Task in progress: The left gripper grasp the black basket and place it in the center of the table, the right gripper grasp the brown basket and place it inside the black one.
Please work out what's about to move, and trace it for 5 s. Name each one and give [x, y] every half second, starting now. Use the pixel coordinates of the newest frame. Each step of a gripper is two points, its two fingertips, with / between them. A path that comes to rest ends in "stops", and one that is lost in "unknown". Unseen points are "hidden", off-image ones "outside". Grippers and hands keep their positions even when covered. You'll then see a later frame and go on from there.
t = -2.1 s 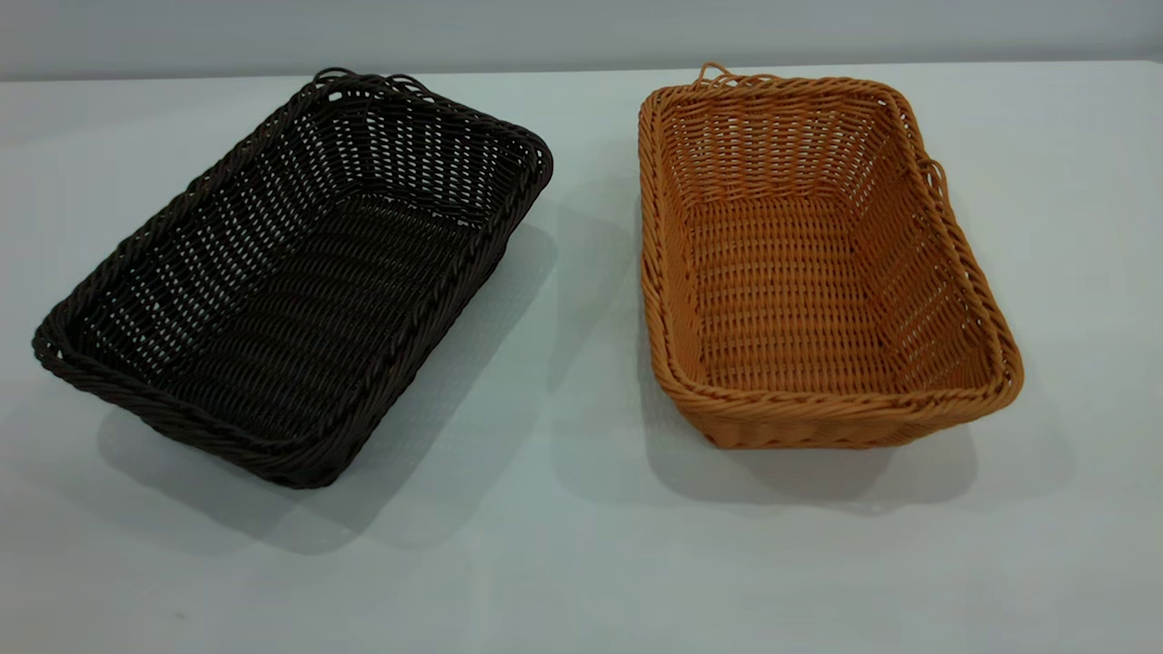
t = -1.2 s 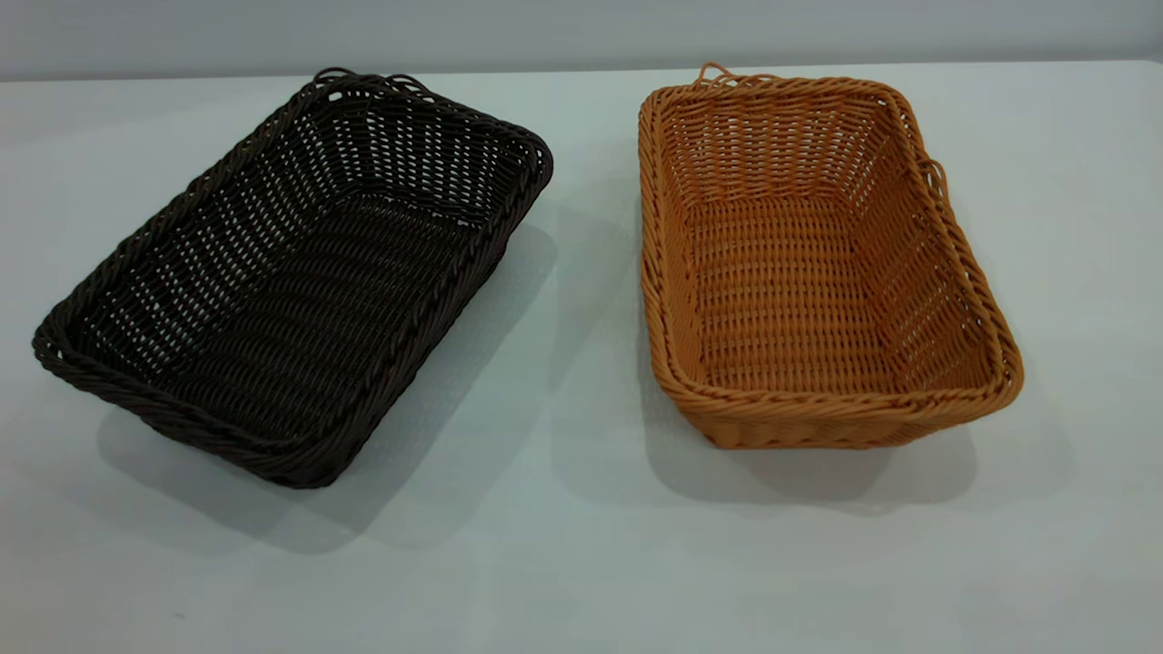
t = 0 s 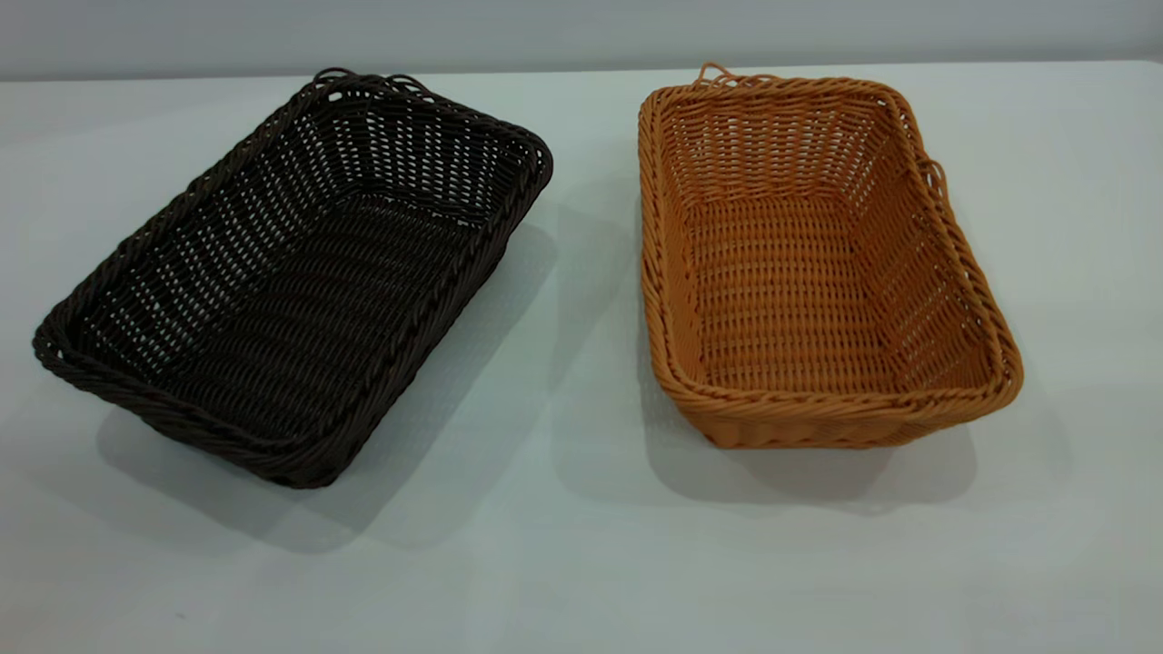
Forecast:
black wicker basket: [296, 276] [296, 276] [296, 276] [296, 276] [296, 276] [296, 276] [301, 272] [308, 266] [371, 234] [505, 259] [531, 257]
brown wicker basket: [814, 262] [814, 262] [814, 262] [814, 262] [812, 256] [809, 251] [786, 237] [749, 217] [828, 24] [846, 12] [855, 10]
robot's left gripper: outside outside outside outside outside [74, 135]/[161, 142] [190, 255]/[259, 264] [227, 251]/[248, 255] [319, 179]/[325, 185] [529, 183]/[530, 193] [552, 185]/[552, 195]
robot's right gripper: outside outside [784, 264]/[852, 376] [696, 382]/[749, 480] [745, 376]/[781, 461] [743, 372]/[775, 449] [745, 376]/[776, 446] [764, 379]/[769, 389] [897, 59]/[902, 68] outside outside

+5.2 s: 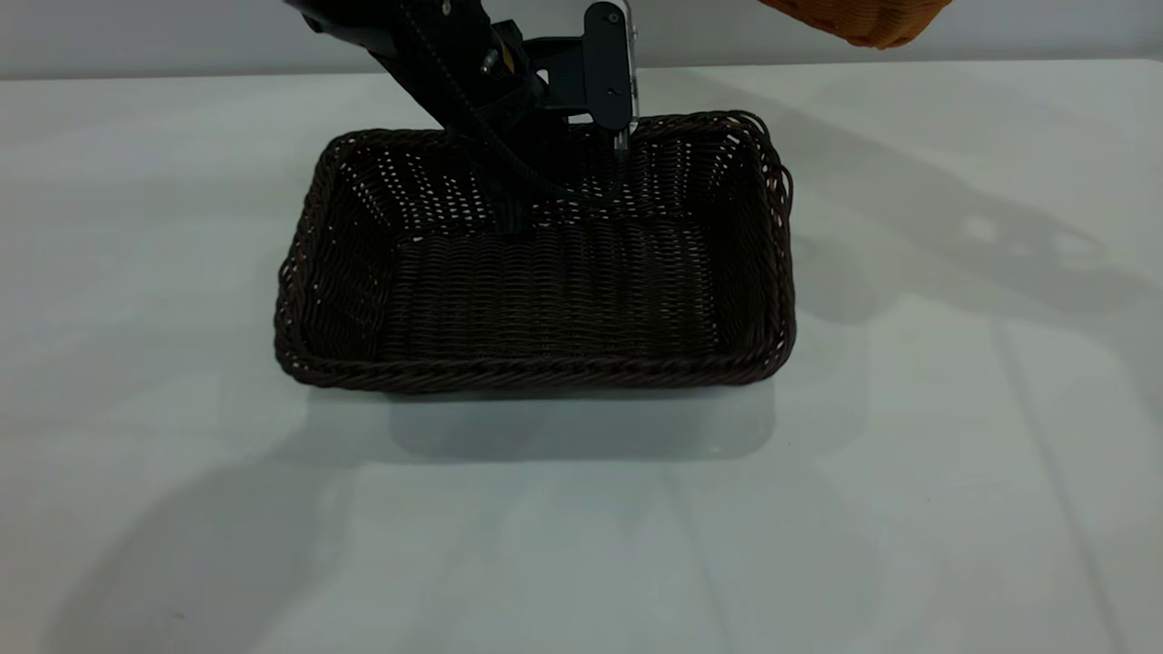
brown wicker basket: [858, 9] hidden hidden hidden [517, 194] [519, 202] stops
robot's left gripper: [557, 168]/[559, 196] [561, 97]/[574, 149] outside outside outside outside outside outside outside outside outside
robot's right gripper: outside outside outside [786, 121]/[794, 126] [742, 222]/[757, 225] [715, 187]/[791, 201] outside outside outside outside outside

